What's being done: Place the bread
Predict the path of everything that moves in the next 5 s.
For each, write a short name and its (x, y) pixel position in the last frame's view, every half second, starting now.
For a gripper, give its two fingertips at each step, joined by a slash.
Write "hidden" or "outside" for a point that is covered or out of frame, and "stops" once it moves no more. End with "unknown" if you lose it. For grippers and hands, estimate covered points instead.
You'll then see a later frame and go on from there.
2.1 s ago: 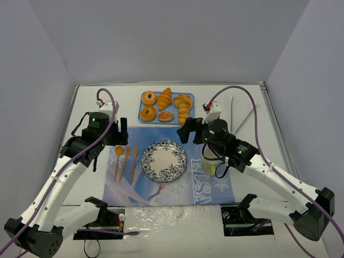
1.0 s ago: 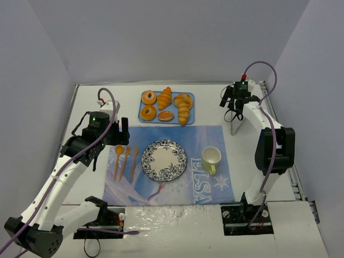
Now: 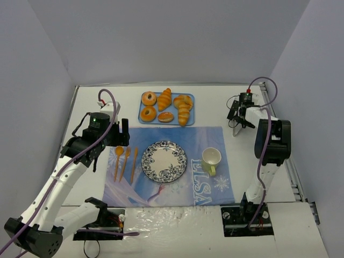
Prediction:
metal tongs: (241, 115) (241, 115) (241, 114) (237, 108) (222, 102) (197, 105) (191, 110) (189, 116) stops
striped croissant: (183, 114) (183, 114) (183, 114) (183, 114) (183, 114) (183, 114) (183, 114) (183, 114) (183, 113) (181, 109) (178, 107)
right gripper: (228, 119)/(253, 128) (228, 119)/(250, 128) (232, 118)/(245, 126) (229, 115)/(242, 121) (217, 109)/(228, 111) (195, 115)/(205, 113) (187, 120)/(199, 117) (184, 126)/(195, 121) (185, 128)/(195, 123) (187, 127)/(196, 123) (188, 128)/(196, 123)

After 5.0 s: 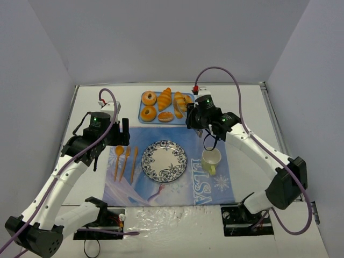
metal tongs: (189, 117) (179, 135) (173, 154) (172, 162) (170, 155) (173, 135) (174, 121) (175, 120) (174, 120) (174, 120) (175, 124)
striped croissant: (180, 105) (164, 126) (157, 147) (156, 156) stops
right gripper: (188, 127)/(197, 122) (181, 146)/(187, 138) (177, 164)/(181, 155) (173, 172)/(178, 160) (171, 167)/(177, 153) (171, 148)/(180, 138) (170, 135)/(181, 127) (171, 132)/(182, 125) (169, 132)/(181, 125) (170, 132)/(181, 125) (173, 134)/(182, 128)

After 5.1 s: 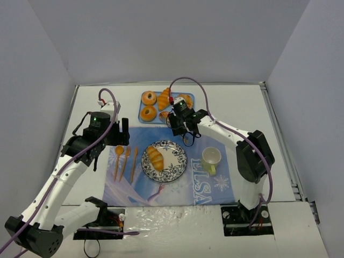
metal tongs: (176, 125) (179, 123) (181, 133) (180, 149) (182, 155) (182, 154) (169, 130) (159, 120) (155, 117) stops
small oval bun: (167, 116) (169, 113) (168, 124) (166, 142) (167, 147) stops
right gripper: (174, 135)/(183, 128) (179, 132)/(187, 126) (183, 143)/(189, 135) (183, 159)/(189, 150) (183, 164)/(188, 155) (183, 163)/(189, 152) (170, 142)/(180, 132) (159, 132)/(170, 123) (154, 128)/(165, 119) stops

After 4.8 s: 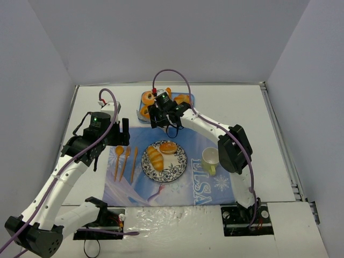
metal tongs: (153, 117) (154, 118) (157, 121) (170, 120) (185, 142) (193, 161) (192, 167) (188, 167) (187, 167) (186, 165) (190, 139)
plain golden bagel: (148, 113) (149, 112) (151, 114) (160, 112) (170, 133) (176, 153) (178, 161) (174, 162) (173, 162) stops
right gripper: (153, 127)/(163, 119) (154, 128)/(163, 120) (158, 129)/(166, 123) (172, 130)/(179, 122) (188, 152)/(194, 143) (196, 170)/(201, 160) (195, 176)/(199, 166) (191, 177)/(195, 166) (190, 179)/(193, 163) (188, 178)/(193, 161) (187, 153)/(199, 143)

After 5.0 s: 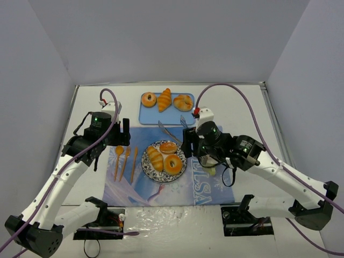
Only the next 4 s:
metal tongs: (188, 141) (222, 101) (243, 98) (245, 105) (242, 111) stops
right gripper: (185, 156)/(197, 146) (214, 108)/(227, 110) (232, 106)/(249, 114) (233, 109)/(253, 118) (231, 112)/(252, 121) (229, 115)/(252, 124) (226, 113)/(248, 121) (208, 112)/(217, 113) (188, 134)/(181, 125)

